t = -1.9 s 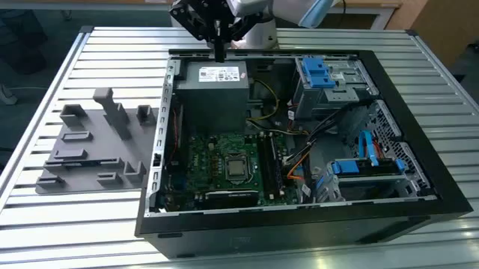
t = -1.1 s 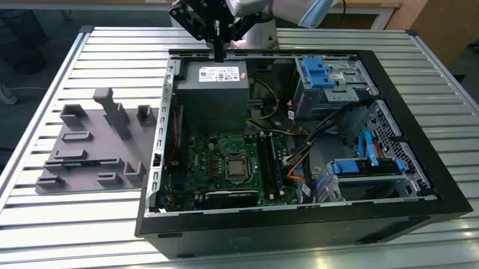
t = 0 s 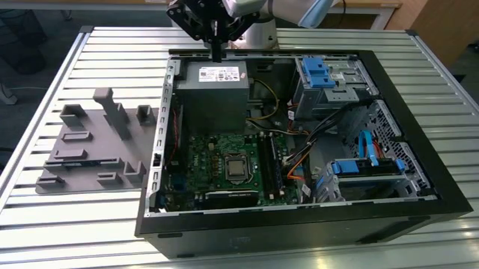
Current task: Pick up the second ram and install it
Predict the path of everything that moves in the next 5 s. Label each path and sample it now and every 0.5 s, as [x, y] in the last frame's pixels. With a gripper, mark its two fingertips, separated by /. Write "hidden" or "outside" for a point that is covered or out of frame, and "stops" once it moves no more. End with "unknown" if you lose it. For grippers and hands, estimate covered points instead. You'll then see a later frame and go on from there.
gripper: [218, 65]/[218, 65] [217, 65]/[217, 65] [217, 65]/[217, 65] [216, 65]/[216, 65] [216, 65]/[216, 65] [216, 65]/[216, 65] [214, 66]/[213, 66] [213, 66]/[213, 66] [209, 66]/[209, 66] stops

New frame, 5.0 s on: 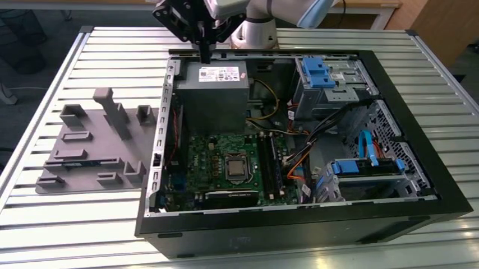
gripper: [207, 66]/[207, 66] [206, 66]/[206, 66] [205, 66]/[204, 66] [203, 66]/[203, 66] [201, 66]/[201, 66] [200, 67]/[200, 67] [199, 67]/[199, 67] stops

